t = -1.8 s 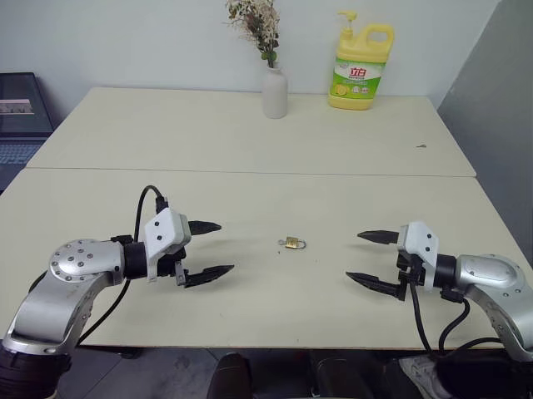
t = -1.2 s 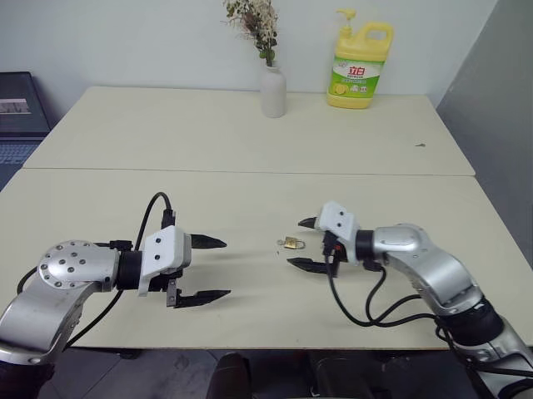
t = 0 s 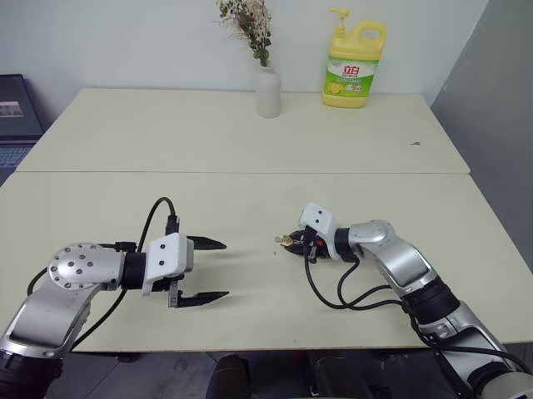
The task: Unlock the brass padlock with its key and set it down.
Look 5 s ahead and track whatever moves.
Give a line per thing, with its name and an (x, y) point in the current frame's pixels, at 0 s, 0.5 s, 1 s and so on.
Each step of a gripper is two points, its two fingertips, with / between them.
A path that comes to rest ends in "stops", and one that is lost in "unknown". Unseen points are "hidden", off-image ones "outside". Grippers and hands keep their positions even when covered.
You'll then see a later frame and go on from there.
brass padlock: (291, 241) (320, 225) (334, 207) (320, 199) (315, 200) (313, 200) stops
small silver key: (278, 239) (306, 224) (319, 207) (304, 198) (299, 200) (298, 200) (297, 199) (297, 198) (297, 196) (294, 196) hidden
left gripper: (227, 247)/(230, 293) (241, 221)/(250, 260) (261, 195)/(275, 228) (285, 185)/(295, 215) (297, 192)/(302, 211) (300, 199)/(301, 201) (299, 198)/(301, 201) (297, 193)/(300, 202) (294, 188)/(300, 203) (298, 187)/(305, 205) (304, 190)/(312, 203)
right gripper: (288, 236)/(284, 248) (316, 219)/(315, 232) (330, 200)/(330, 214) (316, 190)/(316, 206) (312, 191)/(311, 206) (309, 191)/(308, 207) (307, 190)/(307, 207) (308, 188)/(307, 205) (309, 187)/(307, 203) (306, 189)/(306, 206) (305, 189)/(305, 208)

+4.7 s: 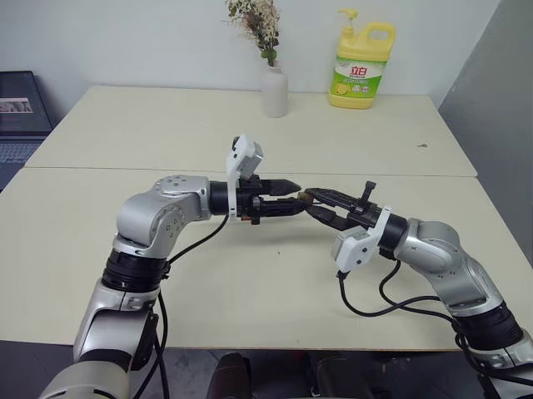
brass padlock: (310, 199) (311, 197) (311, 197) (306, 199) (306, 206) (308, 213) (306, 218) (305, 220) (301, 224) (303, 240) (295, 241)
left gripper: (301, 188)/(308, 205) (306, 192)/(314, 201) (306, 193)/(315, 202) (300, 195)/(308, 204) (300, 202)/(308, 212) (301, 206)/(310, 218) (299, 209)/(309, 222) (298, 211)/(306, 223) (296, 219)/(302, 227) (299, 236)/(305, 242) (288, 226)/(305, 244)
right gripper: (305, 190)/(305, 209) (306, 189)/(306, 208) (307, 187)/(305, 209) (334, 196)/(327, 220) (314, 203)/(314, 207) (316, 210)/(315, 214) (319, 222)/(319, 225) (328, 224)/(325, 241) (337, 219)/(330, 268) (337, 229)/(332, 275) (338, 229)/(333, 275)

